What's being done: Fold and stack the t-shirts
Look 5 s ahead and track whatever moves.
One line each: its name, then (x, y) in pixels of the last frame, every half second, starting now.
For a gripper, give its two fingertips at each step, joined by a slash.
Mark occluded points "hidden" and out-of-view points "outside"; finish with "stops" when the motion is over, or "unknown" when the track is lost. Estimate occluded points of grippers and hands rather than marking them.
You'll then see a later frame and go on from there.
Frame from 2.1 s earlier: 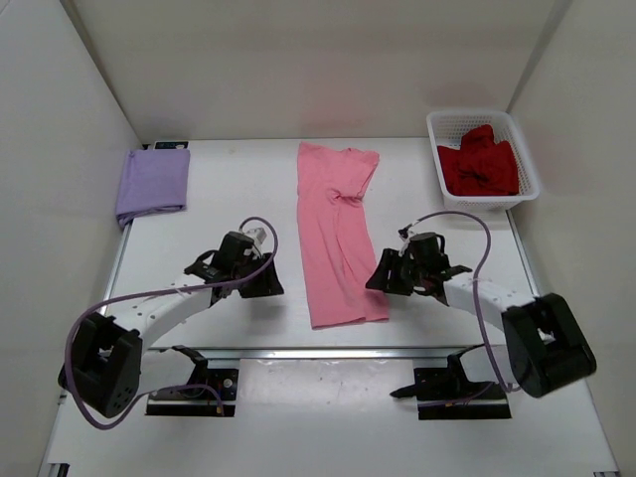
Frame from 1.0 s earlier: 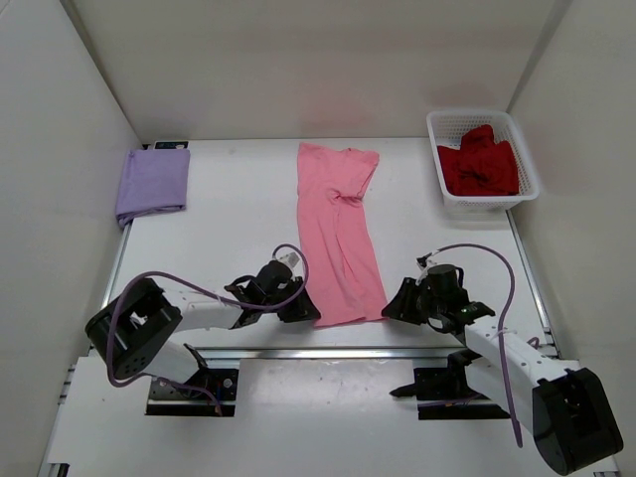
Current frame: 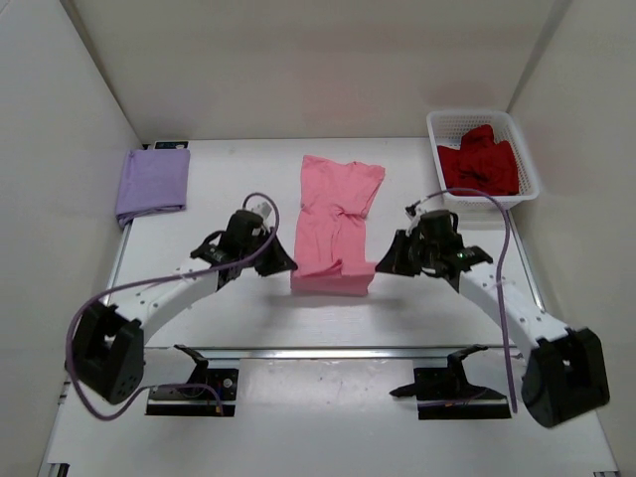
pink t-shirt: (336, 223) (336, 215) (336, 214) (336, 214) (336, 214) (336, 214) (336, 214) (336, 214) (336, 242) (340, 239) (342, 222)
robot's left gripper: (295, 265)/(295, 265) (296, 224)/(296, 224) (277, 212)/(292, 205) (295, 261)/(307, 256) (297, 265)/(306, 261) (278, 259)/(289, 253) (288, 270)/(296, 265) (297, 267)/(298, 267) (293, 310)/(293, 310) (308, 210)/(308, 210) (299, 192)/(299, 192)
robot's right gripper: (377, 269)/(377, 269) (375, 220)/(375, 220) (372, 211)/(378, 213) (333, 239)/(333, 239) (339, 211)/(339, 211) (357, 221)/(357, 221) (364, 267)/(369, 269) (364, 269)/(364, 269) (356, 316)/(356, 316) (375, 214)/(375, 214) (372, 181)/(372, 181)

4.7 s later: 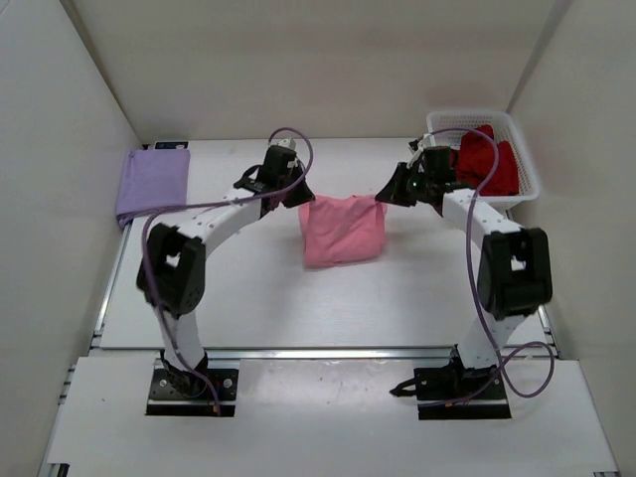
pink t-shirt: (343, 230) (341, 218) (341, 214) (363, 210) (307, 198) (168, 181) (156, 180) stops
robot's left gripper: (312, 196)/(312, 196) (292, 187)/(302, 182) (283, 226)/(302, 214) (333, 212)/(335, 211) (314, 153)/(316, 152) (165, 180)/(175, 153) (294, 208)/(322, 200) (281, 253)/(308, 247) (305, 250)/(328, 246) (320, 264)/(340, 264) (332, 268)/(338, 268)
robot's right gripper: (376, 197)/(376, 197) (366, 169)/(371, 171) (372, 176)/(381, 178) (373, 248)/(381, 250) (381, 267)/(388, 269) (369, 274)/(376, 275) (378, 265)/(378, 265) (377, 223)/(377, 223) (455, 142)/(456, 142) (474, 160)/(494, 166) (483, 164)/(483, 164)

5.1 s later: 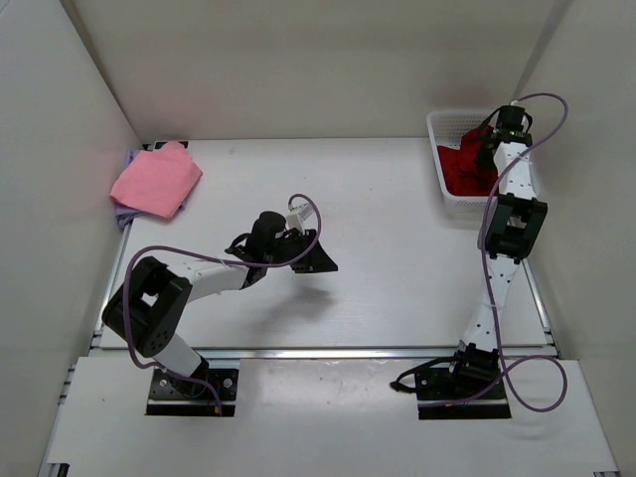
red t-shirt: (479, 166) (479, 166) (463, 156) (414, 172) (345, 304) (350, 309) (351, 305) (354, 293) (353, 301) stops
robot's left gripper: (332, 267)/(338, 267) (332, 265)/(335, 265) (327, 257)/(331, 256) (269, 239)/(274, 234) (281, 245)/(291, 242) (286, 293)/(297, 293) (302, 270)/(302, 270) (253, 158)/(253, 158) (296, 275)/(308, 273) (307, 268)/(318, 266) (311, 249)/(311, 249)
robot's right gripper: (481, 162)/(488, 164) (482, 163)/(482, 163) (509, 78)/(509, 78) (438, 62)/(438, 62) (411, 219)/(411, 219) (415, 239)/(415, 239) (411, 228)/(411, 228) (416, 160)/(416, 160) (412, 243)/(412, 243) (404, 257)/(404, 257) (397, 248)/(397, 248)

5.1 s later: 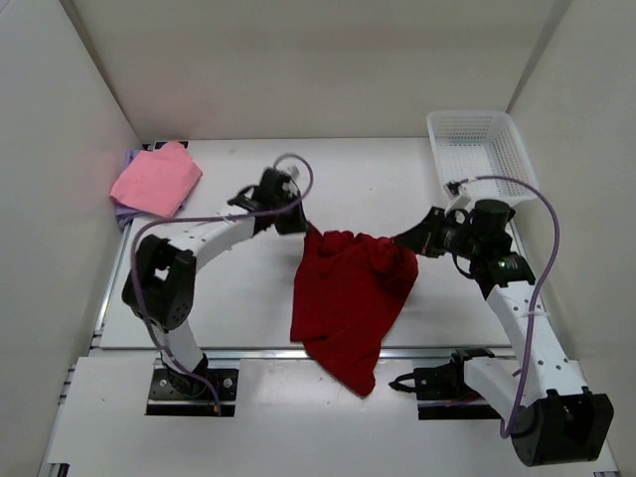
red t-shirt: (349, 299) (320, 239) (297, 206) (279, 217) (256, 220) (286, 221) (316, 223) (346, 225) (347, 226) stops
robot's left gripper: (309, 228)/(309, 228) (201, 120)/(201, 120) (192, 81)/(192, 81) (209, 81)/(209, 81) (189, 63)/(189, 63) (298, 95)/(304, 94) (274, 228)/(286, 226) (271, 271)/(281, 266) (278, 265)/(286, 262) (279, 273)/(284, 270) (262, 242)/(262, 242)
robot's right gripper: (394, 238)/(394, 238) (420, 201)/(420, 201) (409, 199)/(409, 199) (346, 241)/(346, 241) (318, 224)/(318, 224) (407, 237)/(407, 237) (403, 244)/(403, 244) (401, 247)/(401, 247) (399, 252)/(399, 252) (395, 256)/(395, 256) (390, 269)/(390, 269)

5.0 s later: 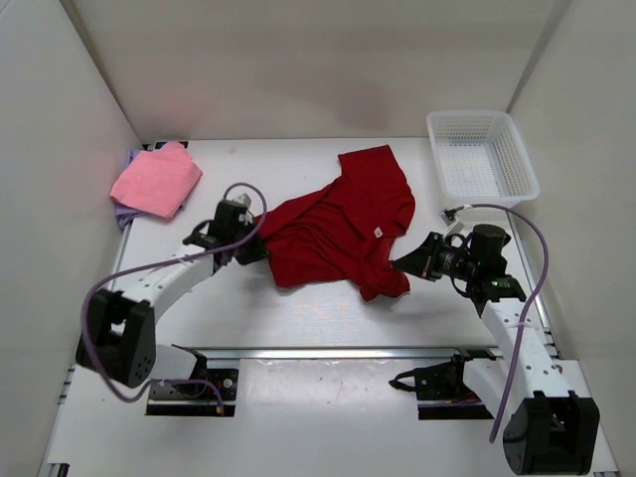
red t-shirt: (346, 230) (339, 235) (333, 241) (329, 244) (332, 240) (330, 251) (326, 262) (327, 262) (328, 262) (325, 260) (326, 245)
robot's left gripper: (269, 254)/(269, 254) (257, 243)/(267, 243) (224, 264)/(236, 260) (227, 289)/(238, 282) (234, 276)/(234, 276) (213, 231)/(213, 231) (221, 254)/(221, 254) (240, 251)/(240, 251) (246, 246)/(246, 246) (245, 242)/(245, 242) (203, 214)/(203, 214)
robot's right gripper: (392, 265)/(392, 265) (393, 275)/(393, 275) (396, 277)/(396, 277) (398, 275)/(398, 275) (400, 280)/(400, 280) (372, 264)/(372, 264) (388, 275)/(406, 280) (372, 283)/(379, 285) (351, 278)/(370, 279) (359, 259)/(359, 259) (391, 229)/(391, 229)

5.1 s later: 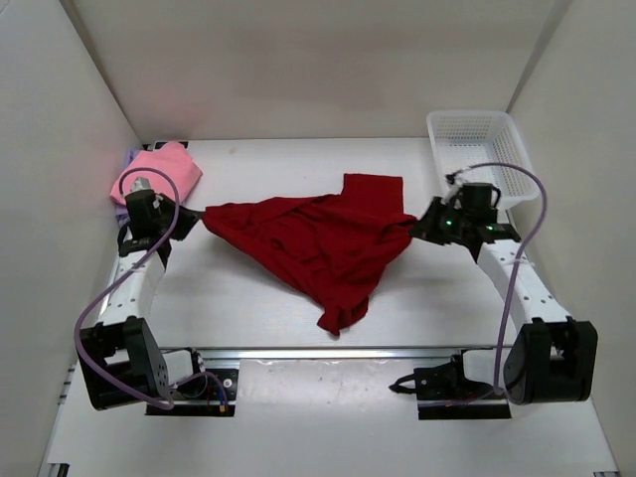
red t-shirt: (326, 242) (331, 244) (336, 246) (339, 249) (341, 253) (344, 256) (344, 256) (342, 255) (339, 251) (311, 232) (288, 219)
robot's left gripper: (199, 214)/(199, 214) (199, 214)/(199, 214) (233, 233)/(233, 233) (240, 236)/(240, 236) (234, 234)/(234, 234) (231, 234)/(231, 234) (241, 236)/(241, 236) (245, 238)/(245, 238) (246, 235)/(246, 235) (177, 153)/(177, 153) (176, 156)/(176, 156)
robot's right gripper: (407, 232)/(407, 232) (430, 253)/(443, 259) (351, 295)/(354, 294) (339, 305)/(360, 298) (374, 318)/(375, 318) (395, 305)/(416, 314) (397, 288)/(410, 290) (388, 287)/(407, 287) (400, 282)/(400, 282) (342, 152)/(342, 152) (402, 231)/(402, 231)

